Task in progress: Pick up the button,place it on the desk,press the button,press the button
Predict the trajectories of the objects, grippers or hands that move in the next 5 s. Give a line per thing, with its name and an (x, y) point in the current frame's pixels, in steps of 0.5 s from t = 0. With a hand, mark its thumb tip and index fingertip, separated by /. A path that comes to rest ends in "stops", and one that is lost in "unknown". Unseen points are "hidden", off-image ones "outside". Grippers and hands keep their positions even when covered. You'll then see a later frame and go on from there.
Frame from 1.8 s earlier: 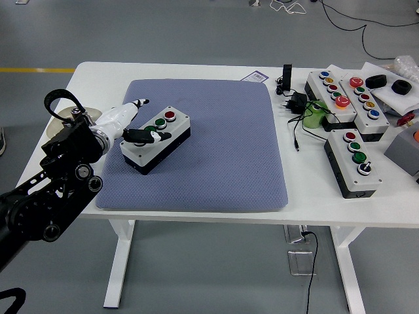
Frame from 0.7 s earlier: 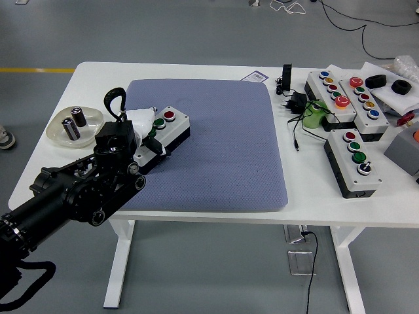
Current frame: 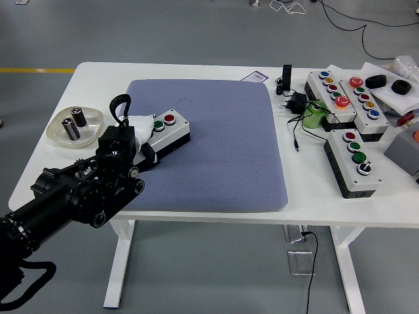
grey push-button control box: (155, 141) (183, 132) (194, 145) (202, 156) (199, 156) stops
white and black robot hand: (158, 162)/(155, 116) (181, 153)/(183, 109) (189, 165)/(200, 122) (193, 175)/(213, 133) (190, 176)/(208, 135) (189, 177)/(206, 135) (197, 162)/(209, 116) (206, 142)/(216, 92) (201, 145)/(222, 114) (200, 150)/(219, 133) (205, 156)/(222, 143)

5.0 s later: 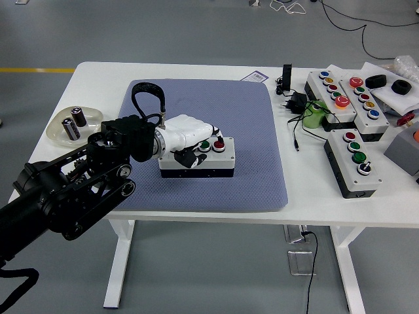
white and black robot hand: (205, 156)/(222, 143) (205, 164)/(221, 146) (199, 161)/(215, 143) (192, 159)/(208, 142) (187, 162)/(202, 143) (190, 147)/(204, 127) (198, 109)/(201, 76) (133, 45)/(137, 40) (82, 33)/(99, 41) (65, 31)/(86, 39) (62, 27)/(84, 36)

